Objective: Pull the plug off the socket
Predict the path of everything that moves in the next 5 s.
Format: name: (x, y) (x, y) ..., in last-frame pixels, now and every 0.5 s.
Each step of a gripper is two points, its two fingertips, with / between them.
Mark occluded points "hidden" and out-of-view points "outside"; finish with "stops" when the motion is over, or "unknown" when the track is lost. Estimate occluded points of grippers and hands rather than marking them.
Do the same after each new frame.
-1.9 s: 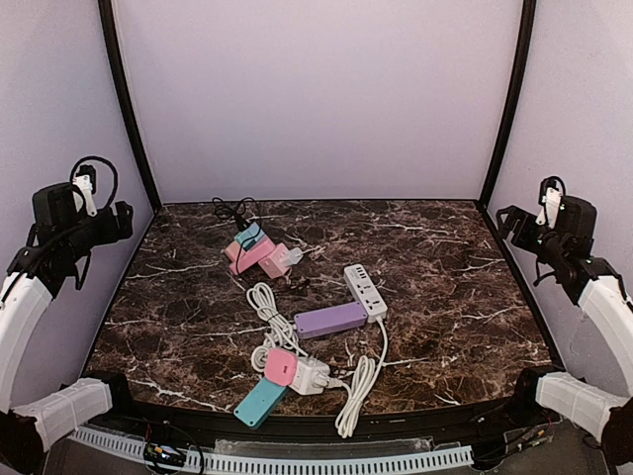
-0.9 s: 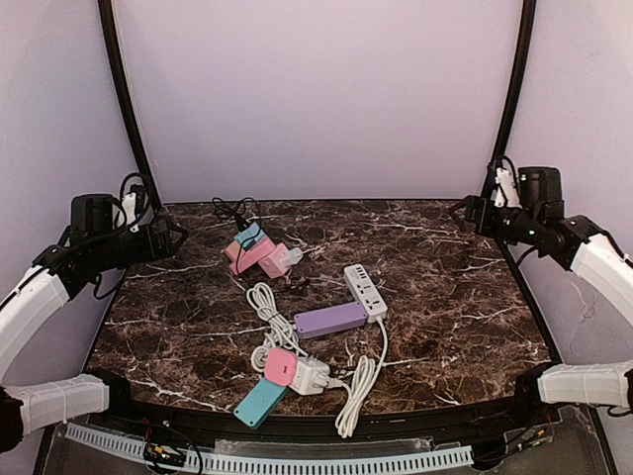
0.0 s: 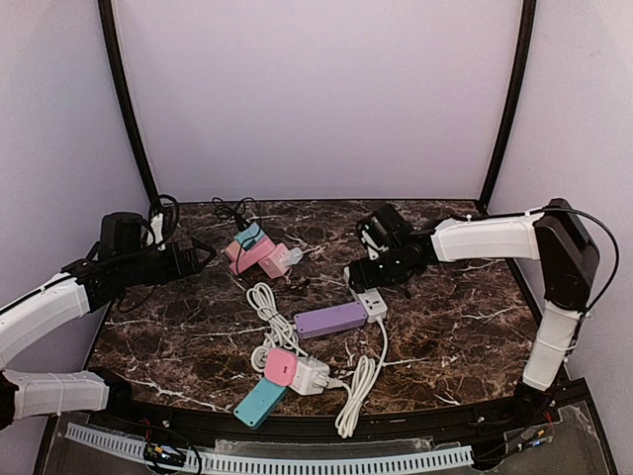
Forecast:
pink square plug adapter: (280, 366) (280, 366) (284, 366) (296, 364) (315, 359) (320, 357) (320, 357) (320, 357) (316, 357) (312, 351) (307, 330)
white cube socket: (309, 376) (309, 376) (312, 374) (324, 367) (341, 356) (345, 352) (345, 352) (345, 352) (341, 354) (338, 350) (333, 331)
white power strip: (365, 292) (365, 292) (379, 290) (417, 286) (448, 280) (453, 277) (453, 276) (453, 276) (452, 275) stops
purple power strip: (330, 320) (330, 320) (329, 318) (327, 314) (321, 306) (318, 304) (318, 304) (318, 304) (314, 304) (312, 299) (314, 280)
teal power strip: (262, 401) (262, 401) (267, 401) (282, 402) (308, 400) (316, 399) (316, 399) (316, 399) (312, 399) (305, 392) (292, 367)
robot's left gripper: (189, 263)/(216, 253) (188, 265)/(215, 255) (189, 266)/(215, 256) (190, 267)/(216, 258) (194, 268)/(219, 260) (197, 270)/(223, 261) (204, 271)/(230, 263) (204, 272)/(230, 263) (205, 272)/(230, 263) (206, 272)/(231, 264) (219, 273)/(244, 266)
robot's right gripper: (351, 285)/(380, 279) (349, 296)/(376, 289) (360, 293)/(377, 288) (403, 288)/(420, 286) (445, 278)/(461, 278) (430, 254)/(462, 249) (361, 294)/(380, 275) (350, 352)/(359, 332) (345, 369)/(356, 345) (340, 368)/(353, 343) (327, 338)/(347, 320)

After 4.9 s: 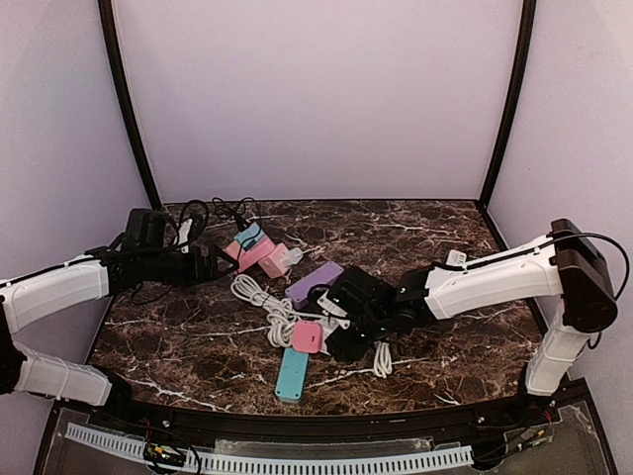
pink square plug adapter: (307, 336) (308, 312) (308, 313) (308, 313) (308, 313) (310, 314) (316, 316) stops
white cube socket: (333, 337) (333, 314) (333, 313) (333, 313) (334, 313) (334, 313) (338, 314) stops
white power strip: (451, 273) (455, 264) (457, 263) stops
purple power strip: (315, 284) (313, 269) (317, 267) stops
teal power strip: (292, 374) (292, 348) (292, 348) (292, 348) (292, 348) (292, 348) (297, 350) stops
robot's left gripper: (214, 273)/(239, 266) (252, 279)/(273, 278) (300, 294)/(319, 297) (293, 298)/(314, 301) (296, 302)/(316, 303) (298, 302)/(317, 304) (308, 314)/(324, 318) (311, 313)/(328, 319) (300, 301)/(323, 305) (301, 308)/(325, 312) (310, 310)/(333, 313)
robot's right gripper: (331, 350)/(349, 330) (324, 311)/(348, 295) (349, 301)/(378, 284) (349, 301)/(377, 285) (349, 301)/(377, 285) (349, 300)/(378, 285) (351, 300)/(379, 285) (354, 297)/(383, 283) stops

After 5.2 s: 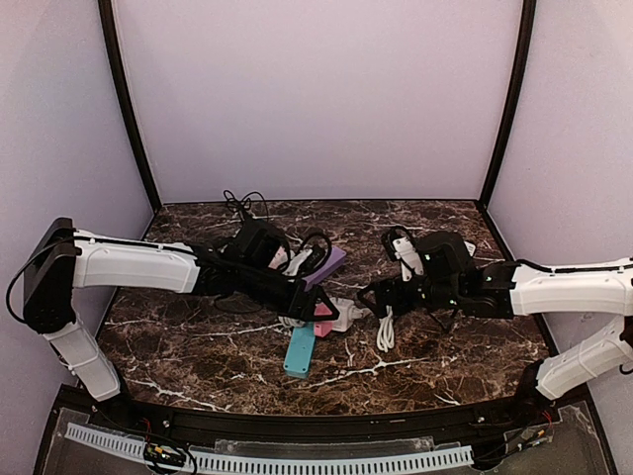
pink square plug adapter: (322, 319) (323, 320) (323, 319) (322, 318) (321, 317) (321, 316) (318, 314) (310, 303) stops
white cube socket: (341, 315) (341, 315) (341, 314) (341, 314) (341, 313) (341, 313) (340, 312) (335, 305) stops
robot's left gripper: (317, 313)/(338, 317) (314, 311)/(335, 315) (318, 313)/(337, 316) (315, 316)/(329, 318) (317, 317)/(329, 319) (322, 319)/(328, 320) (320, 317)/(325, 318) (310, 305)/(313, 305) stops
robot's right gripper: (359, 296)/(388, 285) (354, 311)/(384, 305) (354, 316)/(383, 304) (353, 314)/(382, 302) (353, 311)/(383, 300) (355, 309)/(384, 298) (355, 304)/(385, 295) (346, 301)/(374, 301) (327, 324)/(356, 327) (323, 310)/(347, 314) (327, 309)/(346, 311)

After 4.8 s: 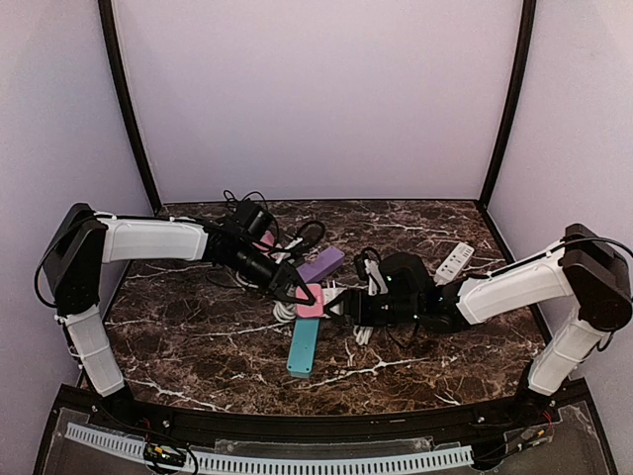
pink square plug adapter: (310, 301) (308, 300) (307, 299) (306, 298) (304, 297) (303, 296) (303, 296) (302, 295) (301, 288) (236, 260) (183, 267)
teal power strip: (303, 347) (303, 347) (304, 346) (305, 345) (306, 343) (308, 342) (308, 342) (308, 342) (308, 340) (312, 339) (314, 340)
robot's left gripper: (311, 303)/(313, 303) (310, 302)/(312, 302) (307, 301)/(309, 300) (306, 300)/(308, 300) (305, 299)/(307, 298) (303, 298)/(305, 297) (303, 297)/(306, 297) (303, 297)/(305, 297) (302, 294)/(304, 294) (249, 247)/(251, 247) (176, 270)/(179, 268)

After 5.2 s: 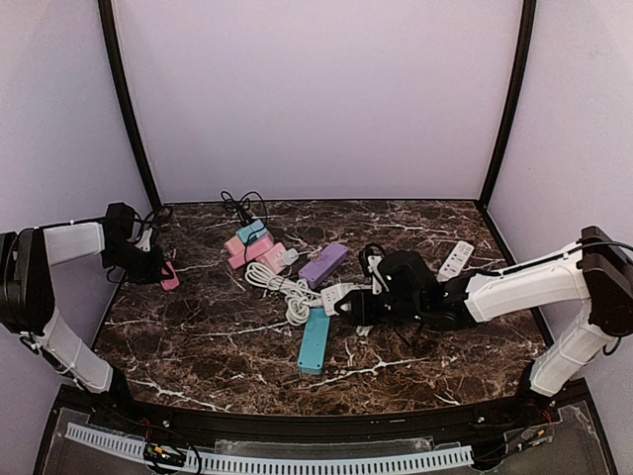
pink square plug adapter: (168, 276) (164, 288) (174, 288) (185, 288) stops
white cube socket: (335, 299) (335, 299) (335, 299) (335, 299) (337, 299) (341, 296) (342, 289) (341, 286) stops
teal power strip: (315, 340) (315, 340) (315, 340) (315, 340) (316, 341) (321, 347) (331, 357) (333, 359) stops
robot's left gripper: (168, 277)/(172, 276) (160, 289)/(168, 287) (154, 292)/(169, 287) (145, 276)/(169, 269) (178, 263)/(202, 262) (244, 252)/(261, 258) (301, 263)/(311, 274) (309, 290)/(322, 308) (321, 285)/(340, 308) (322, 280)/(342, 299) (328, 286)/(343, 299)
robot's right gripper: (338, 306)/(357, 305) (338, 307)/(357, 305) (338, 307)/(357, 306) (338, 307)/(357, 306) (338, 307)/(357, 305) (345, 305)/(362, 303) (349, 294)/(364, 293) (349, 289)/(365, 288) (344, 283)/(361, 283) stops

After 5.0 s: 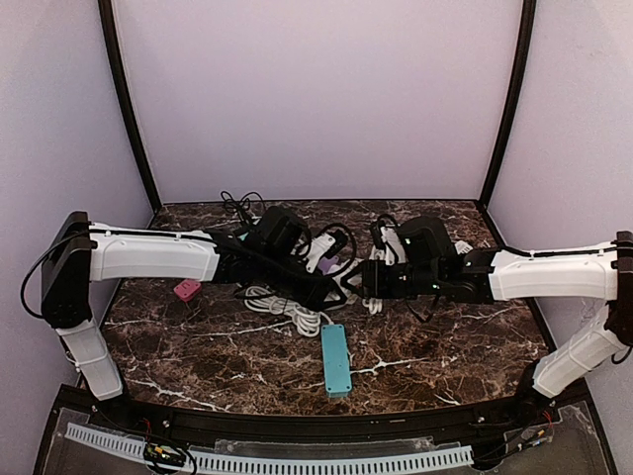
robot's left gripper: (328, 286)/(343, 299) (326, 291)/(343, 299) (326, 294)/(344, 299) (326, 296)/(342, 301) (325, 295)/(341, 300) (311, 283)/(336, 301) (308, 303)/(324, 315) (312, 314)/(321, 320) stops
robot's right gripper: (343, 282)/(361, 283) (341, 278)/(368, 284) (341, 284)/(367, 292) (335, 279)/(359, 287) (332, 278)/(351, 284) (334, 278)/(354, 284) (334, 278)/(353, 282) (333, 278)/(353, 281) (333, 279)/(353, 281) (328, 277)/(349, 276) (334, 275)/(356, 279)

